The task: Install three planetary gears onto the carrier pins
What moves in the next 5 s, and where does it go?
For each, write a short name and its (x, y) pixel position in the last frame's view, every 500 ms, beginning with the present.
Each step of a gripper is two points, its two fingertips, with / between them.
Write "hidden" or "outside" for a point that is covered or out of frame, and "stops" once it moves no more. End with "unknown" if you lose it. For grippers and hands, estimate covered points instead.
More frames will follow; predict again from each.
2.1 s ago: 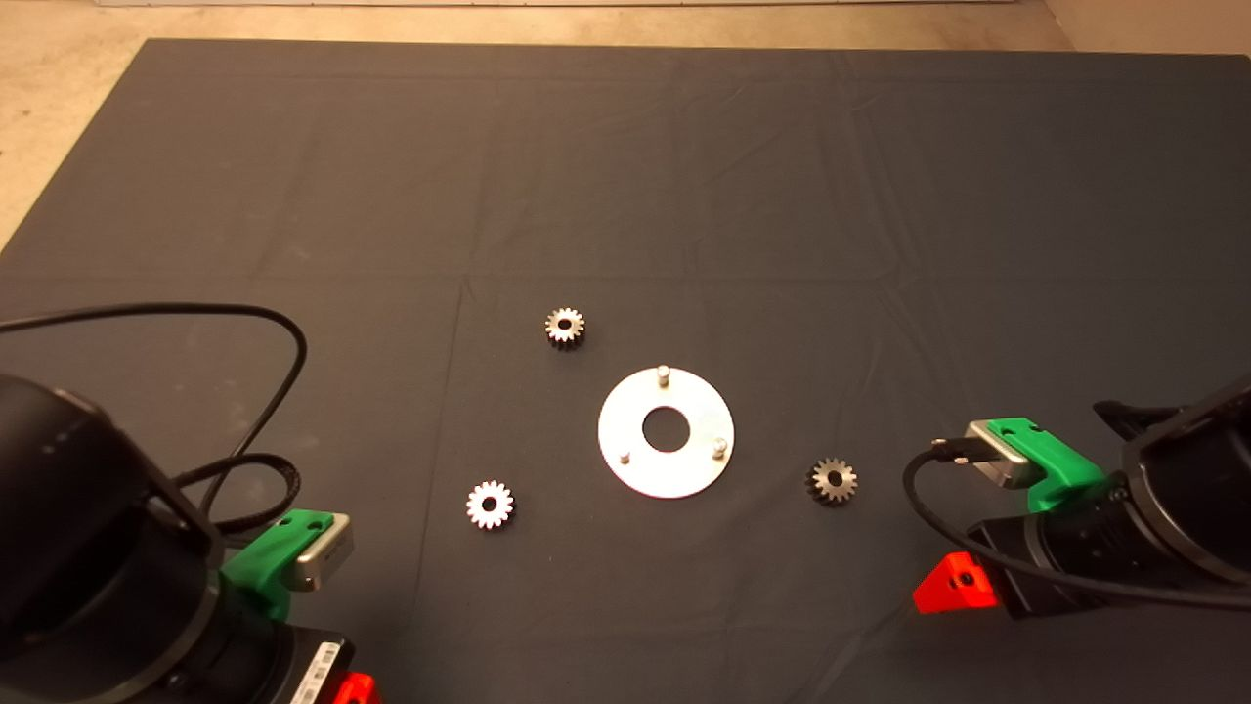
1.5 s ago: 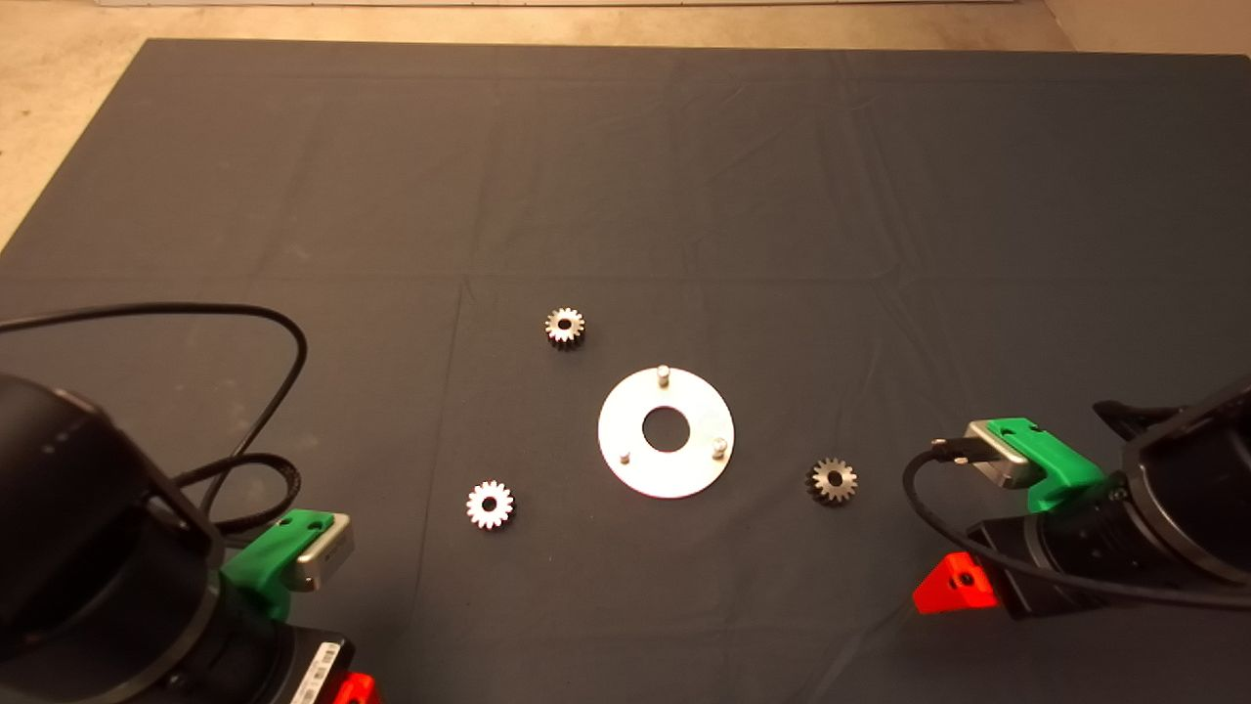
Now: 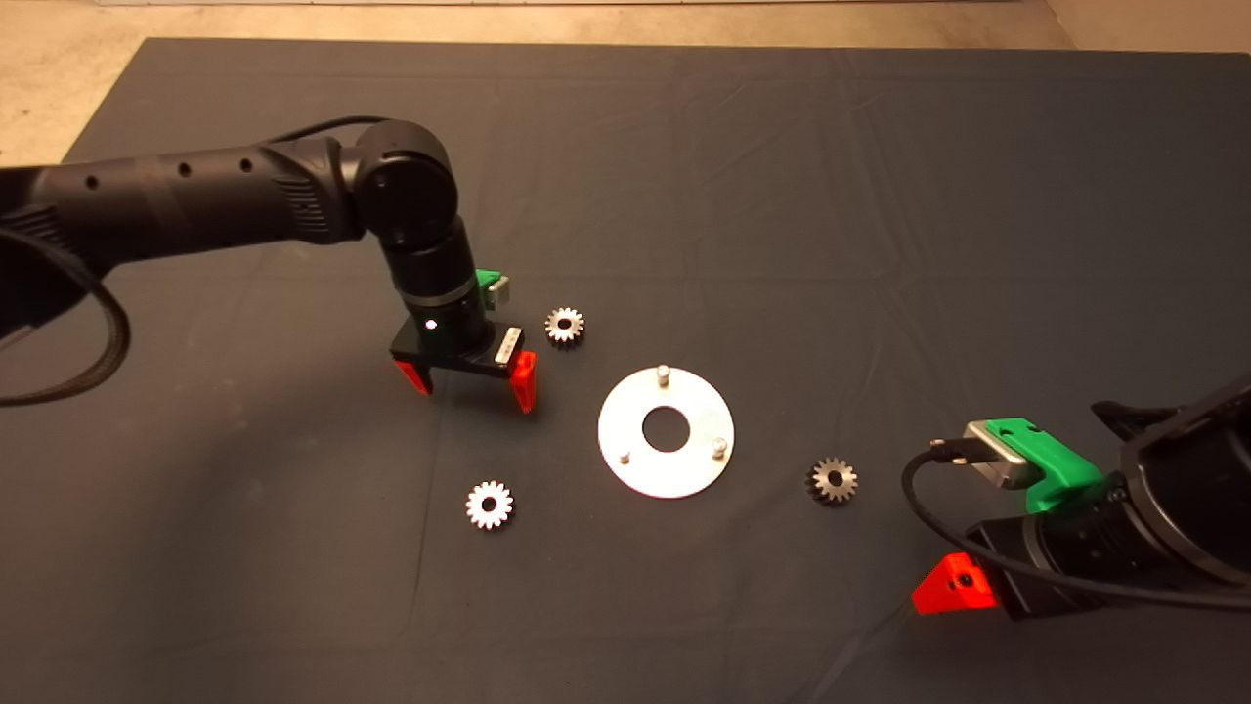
robot's left gripper: (434, 398)/(519, 407) (467, 379)/(548, 381) (511, 333)/(589, 340) (516, 312)/(594, 321) (523, 314)/(600, 326) (535, 338)/(609, 352) (544, 336)/(616, 351) (545, 332)/(611, 348) (552, 334)/(610, 350) (552, 335)/(603, 350) (544, 337)/(590, 352)

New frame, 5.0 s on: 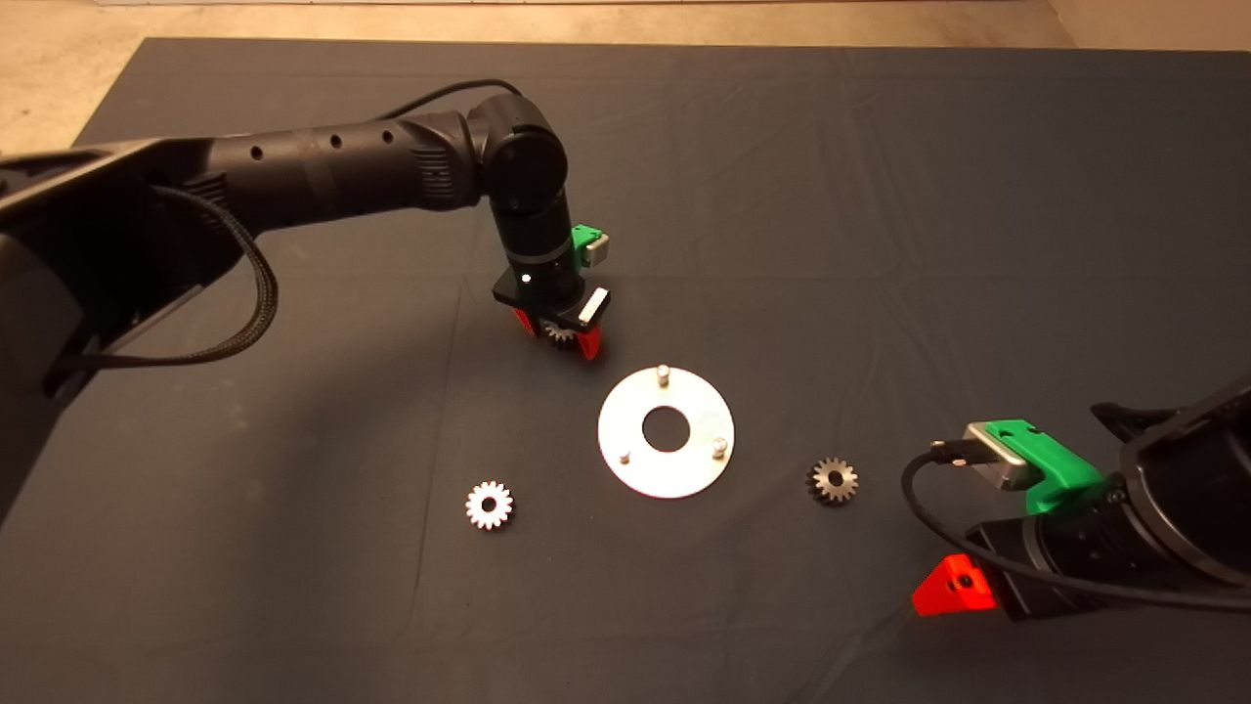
small steel gear: (561, 329) (563, 329) (565, 329) (565, 329) (565, 329) (565, 329) (565, 330) (572, 329) (580, 328) (588, 327) (616, 340)
robot's left gripper: (544, 337)/(590, 352) (554, 338)/(599, 354) (553, 337)/(594, 351) (553, 335)/(592, 348) (553, 335)/(592, 348) (557, 336)/(588, 346) (559, 337)/(585, 345) (550, 315)/(576, 323) (558, 324)/(585, 332) (578, 332)/(607, 339) (605, 348)/(635, 353)

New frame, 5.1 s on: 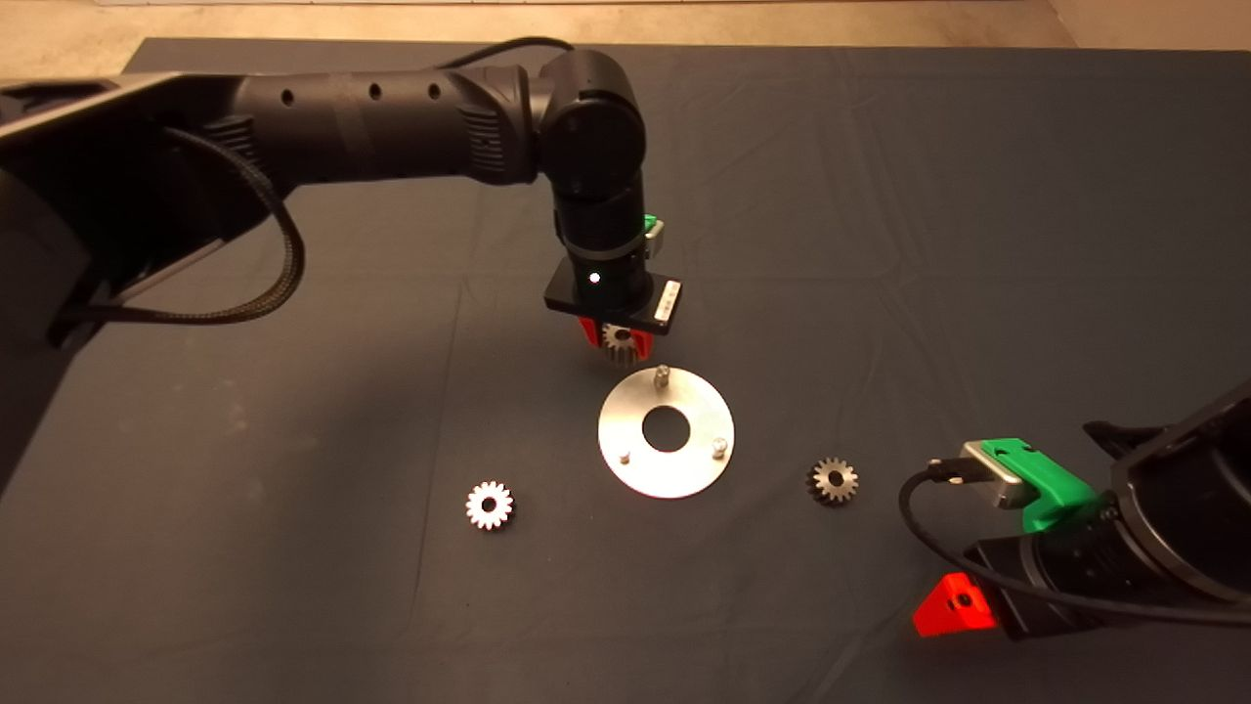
small steel gear: (620, 342) (645, 361) (657, 366) stops
robot's left gripper: (610, 349)/(640, 355) (629, 360)/(659, 367) (645, 369)/(675, 377) (649, 353)/(679, 362) (655, 340)/(685, 349) (656, 366)/(685, 375) (656, 361)/(685, 371) (647, 363)/(675, 373) (644, 360)/(671, 370) (646, 362)/(674, 373) (653, 369)/(680, 380)
robot's right gripper: (930, 627)/(1045, 615) (931, 647)/(1046, 636) (933, 656)/(1048, 646) stops

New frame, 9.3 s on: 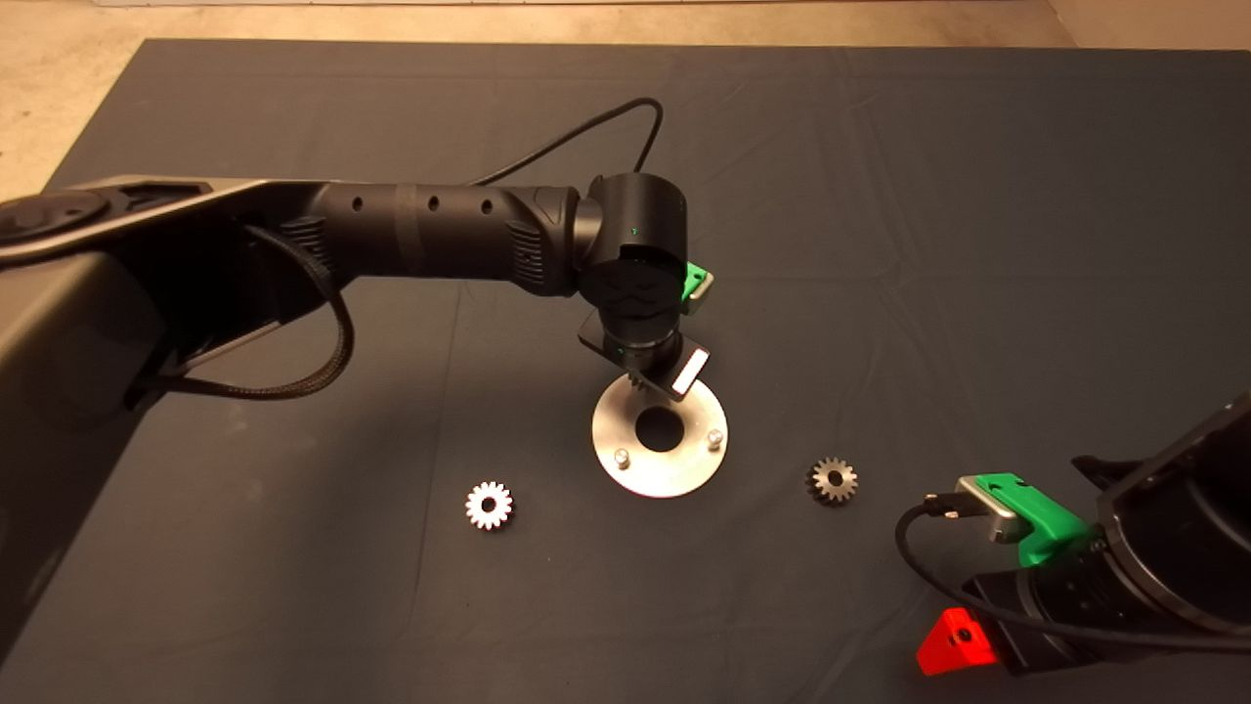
robot's left gripper: (635, 371)/(661, 386) (630, 367)/(662, 383) (533, 347)/(583, 364) (469, 418)/(535, 429) (461, 482)/(526, 487) (471, 510)/(534, 514) (477, 518)/(538, 521) (465, 510)/(530, 512) (458, 509)/(527, 512) stops

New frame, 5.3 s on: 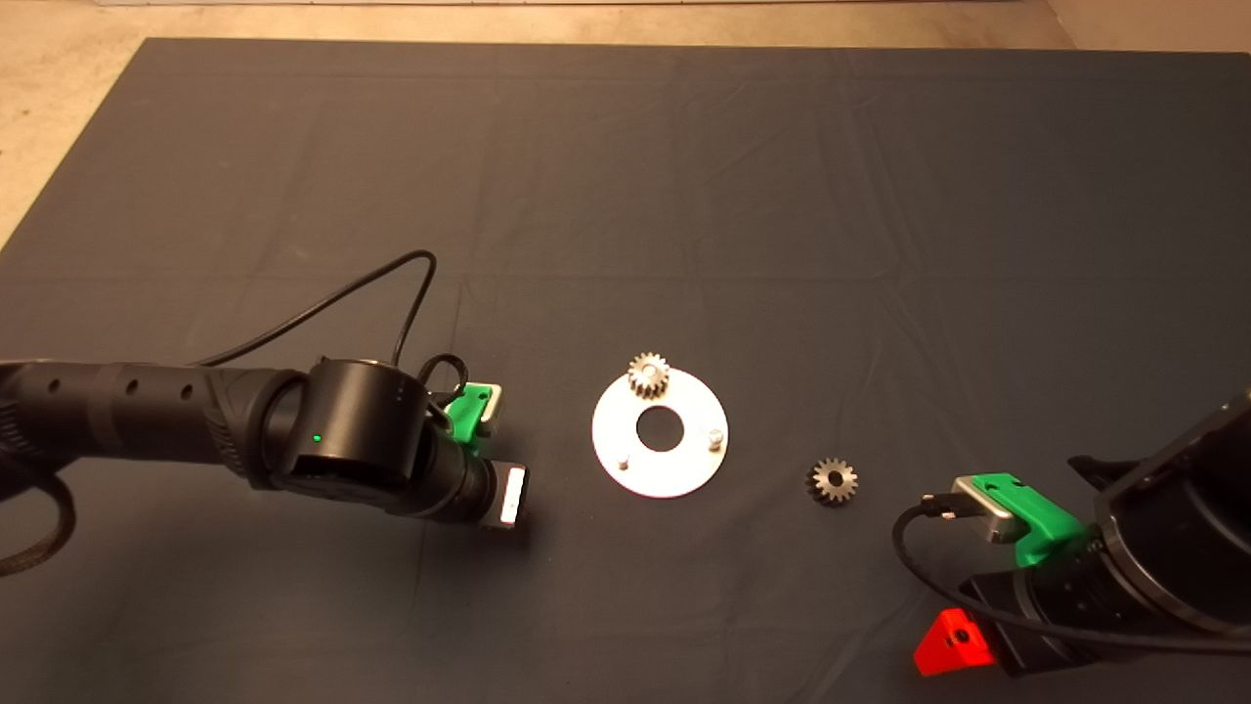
robot's left gripper: (464, 506)/(516, 510) (471, 511)/(513, 514) (475, 512)/(510, 514) (479, 512)/(510, 515) (529, 527)/(561, 533) (566, 531)/(598, 538) (582, 496)/(614, 505) (588, 475)/(618, 485) (598, 452)/(627, 463) (600, 450)/(629, 462) (607, 447)/(636, 460)

